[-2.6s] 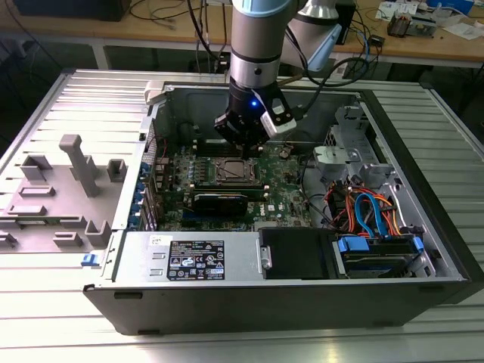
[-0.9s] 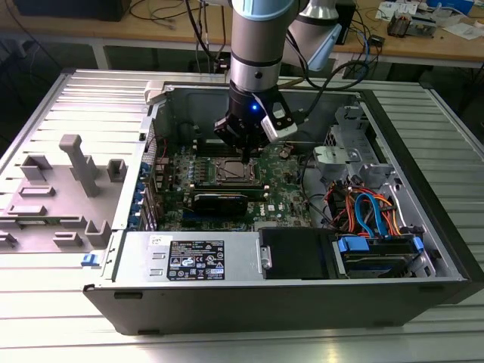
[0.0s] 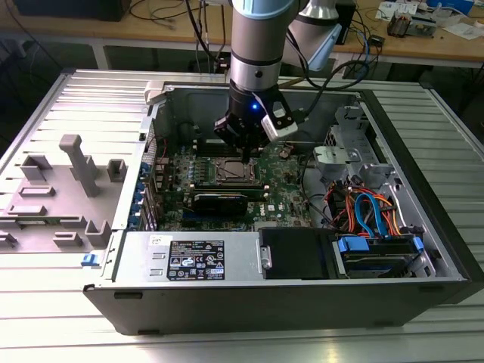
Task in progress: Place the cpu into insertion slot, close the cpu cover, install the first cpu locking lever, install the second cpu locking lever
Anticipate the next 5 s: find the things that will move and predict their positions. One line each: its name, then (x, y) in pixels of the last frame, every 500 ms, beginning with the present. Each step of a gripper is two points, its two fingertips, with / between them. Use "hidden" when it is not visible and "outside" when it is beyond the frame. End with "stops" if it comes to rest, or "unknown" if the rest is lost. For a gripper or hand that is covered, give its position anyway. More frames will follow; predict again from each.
gripper: (246, 159)/(245, 159) (246, 161)/(245, 161) (246, 165)/(246, 165) (246, 165)/(246, 165) (246, 166)/(245, 166) (246, 166)/(245, 166) (246, 166)/(245, 166) (246, 166)/(245, 166) (245, 166)/(245, 166) (237, 173)/(236, 173) (233, 174)/(233, 174)

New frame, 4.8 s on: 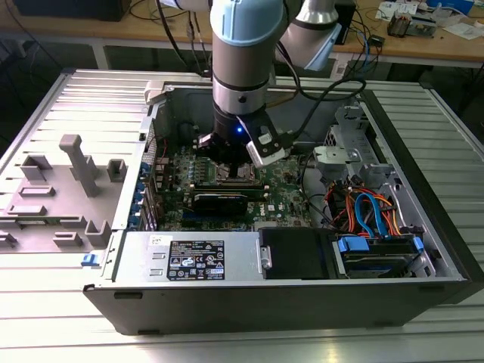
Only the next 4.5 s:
gripper: (234, 173)/(234, 173) (231, 175)/(231, 175) (228, 178)/(228, 178) (226, 178)/(226, 178) (226, 178)/(225, 178) stops

